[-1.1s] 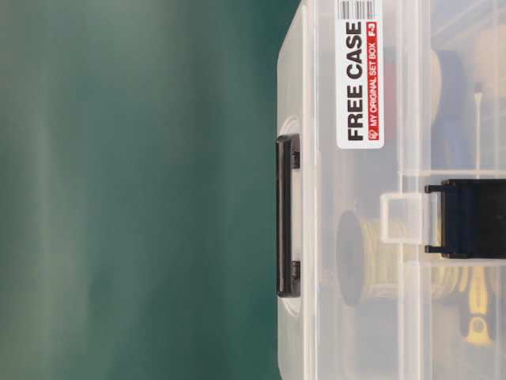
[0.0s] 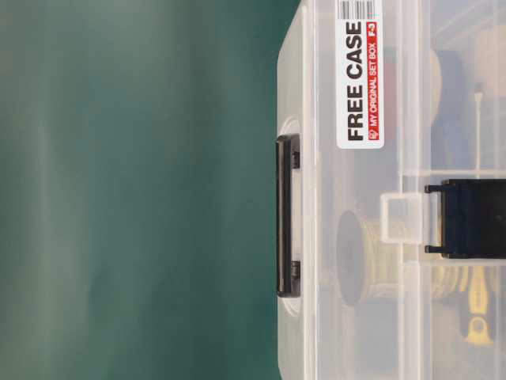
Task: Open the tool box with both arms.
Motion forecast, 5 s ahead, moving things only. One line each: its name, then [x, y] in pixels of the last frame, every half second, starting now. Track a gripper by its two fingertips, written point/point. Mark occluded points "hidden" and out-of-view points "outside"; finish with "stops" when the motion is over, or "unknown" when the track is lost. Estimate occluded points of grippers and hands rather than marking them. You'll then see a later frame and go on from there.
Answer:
translucent toolbox lid: [346, 196] [346, 196] [347, 195] [340, 195] [324, 195] [299, 195] [258, 199] [246, 204] [250, 203] [254, 204] [257, 212]
right gripper: outside outside outside [298, 4]/[304, 2] [283, 5]/[290, 3] [256, 8]/[264, 5] [227, 15]/[236, 12] [221, 28]/[230, 25] [220, 39]/[228, 36] [219, 49]/[226, 47] [220, 60]/[228, 57]

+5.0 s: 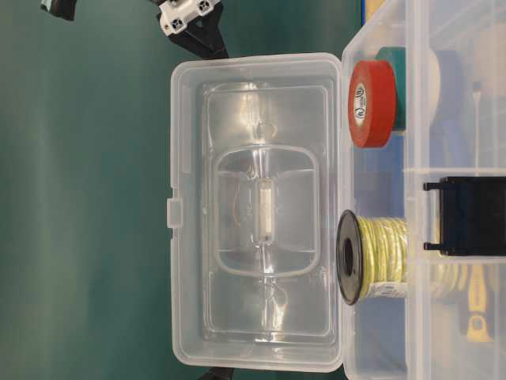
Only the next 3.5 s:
translucent toolbox lid: [257, 212] [275, 211] stops
right gripper: [221, 61]/[229, 58] [228, 37]/[234, 33] [219, 18]/[228, 12] outside outside outside outside outside

